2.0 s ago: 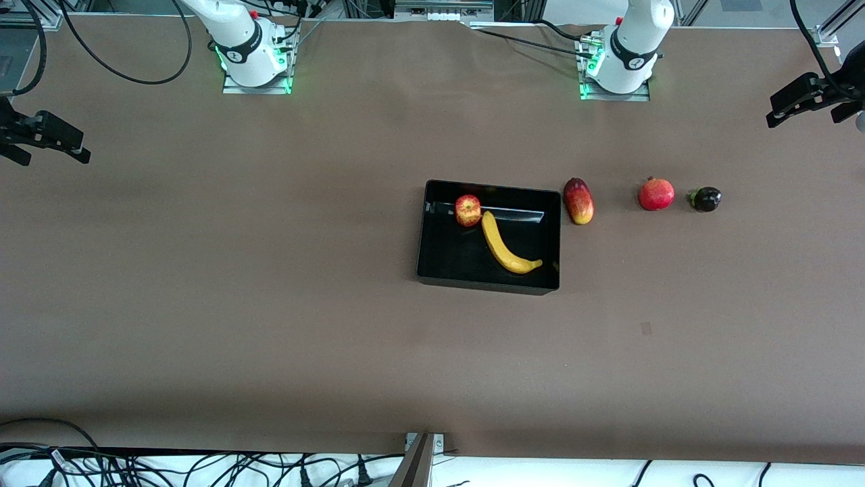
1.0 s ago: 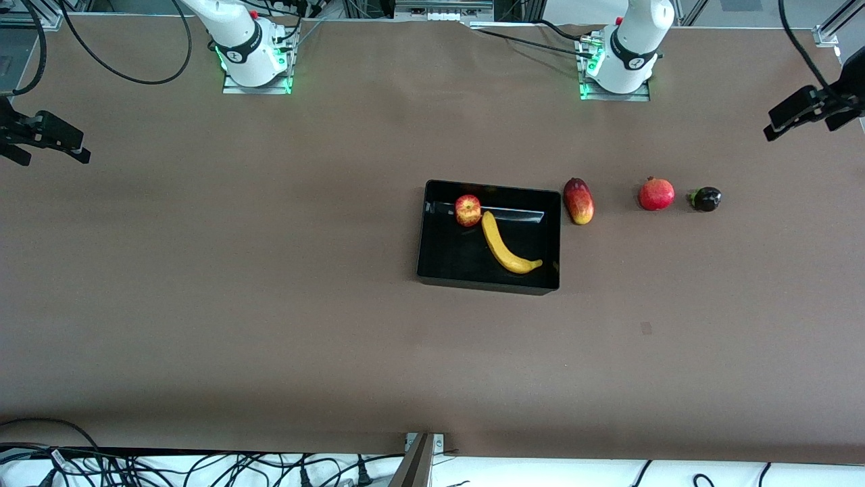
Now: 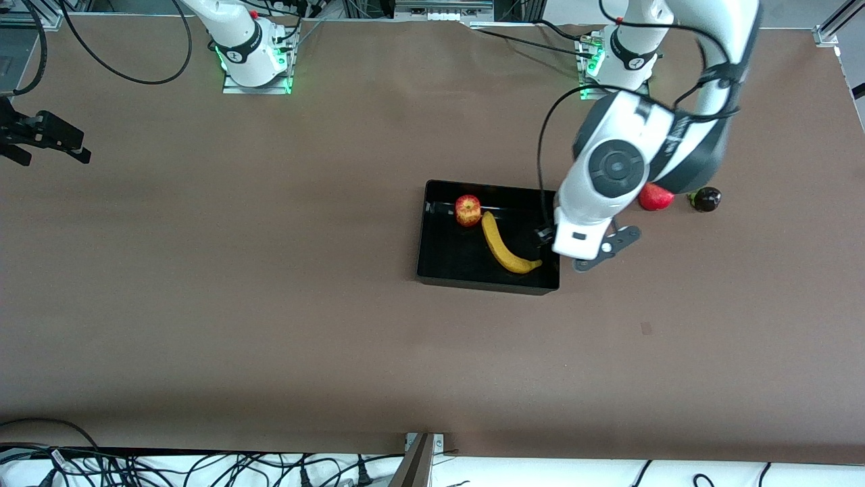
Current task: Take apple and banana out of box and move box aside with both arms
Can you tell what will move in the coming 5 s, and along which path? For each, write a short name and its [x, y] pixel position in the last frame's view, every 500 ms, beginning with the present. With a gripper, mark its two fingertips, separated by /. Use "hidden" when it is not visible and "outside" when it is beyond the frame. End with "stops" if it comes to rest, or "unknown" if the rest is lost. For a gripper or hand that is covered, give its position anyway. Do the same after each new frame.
red-yellow apple: [468, 210] [468, 210] hidden hidden hidden hidden [588, 234] [665, 270] [666, 298] [667, 313] [668, 314]
robot's left gripper: [542, 239]/[578, 217] [479, 235]/[511, 216] [455, 222]/[487, 209] [450, 214]/[482, 203] [456, 215]/[478, 207] [468, 216]/[491, 208] [577, 233]/[604, 229] [664, 275]/[692, 273] [658, 305]/[683, 303] [651, 313]/[678, 310] [653, 279]/[692, 270]
robot's right gripper: [30, 160]/[85, 158] [30, 160]/[85, 158] [30, 160]/[85, 158] [30, 160]/[85, 158] [30, 160]/[85, 158] [30, 160]/[85, 158] [30, 160]/[86, 158] [31, 160]/[86, 158] [50, 162]/[105, 158] stops

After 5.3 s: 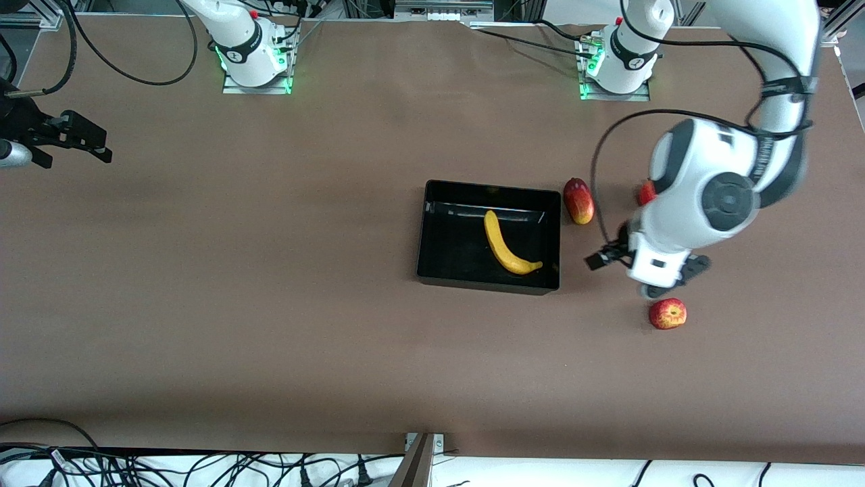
yellow banana: [506, 248] [506, 248] [506, 248] [506, 248] [506, 248] [506, 248] [516, 246] [589, 239] [663, 231] [717, 246] [723, 285]
robot's left gripper: [595, 262]/[630, 242] [522, 270]/[552, 247] [501, 273]/[529, 252] [496, 278]/[522, 256] [494, 277]/[518, 255] [493, 271]/[517, 249] [499, 265]/[509, 256] [534, 227]/[534, 227] [617, 228]/[617, 228] [705, 270]/[705, 270] [704, 307]/[704, 307]
robot's right gripper: [52, 162]/[107, 158] [52, 163]/[107, 158] [52, 163]/[107, 158] [52, 163]/[107, 158] [51, 163]/[106, 158] [51, 163]/[106, 158] [50, 163]/[106, 158] [55, 166]/[109, 162] [72, 163]/[124, 157] [174, 184]/[221, 180] [313, 204]/[357, 208]

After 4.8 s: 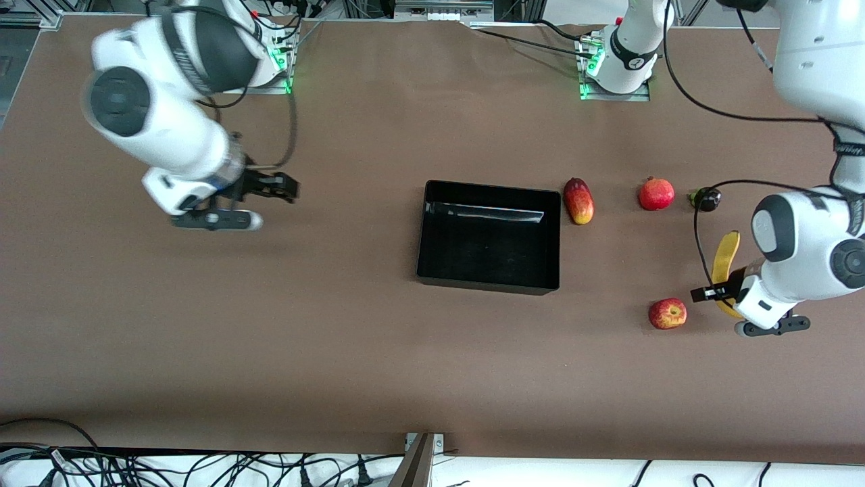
yellow banana: [726, 276] [721, 294] [719, 300] [719, 305] stops
black rectangular box: [489, 237] [489, 237] [489, 237] [480, 242] [397, 251] [292, 260] [258, 257] [251, 251] [243, 244] stops
robot's left gripper: [707, 297]/[707, 297] [705, 314]/[705, 314] [703, 318]/[704, 318] [699, 322]/[718, 320] [699, 320]/[737, 316] [705, 286]/[750, 284] [684, 226]/[735, 224] [721, 185]/[775, 181] [725, 184]/[779, 179] [735, 185]/[788, 179] [738, 185]/[791, 179]
robot's right gripper: [246, 198]/[292, 200] [370, 213]/[410, 216] [415, 228]/[440, 231] [419, 238]/[421, 238] [332, 253]/[334, 253] [212, 264]/[214, 264] [167, 255]/[169, 255] [166, 245]/[176, 245] [107, 230]/[148, 227] [54, 201]/[107, 193] [41, 198]/[98, 189]

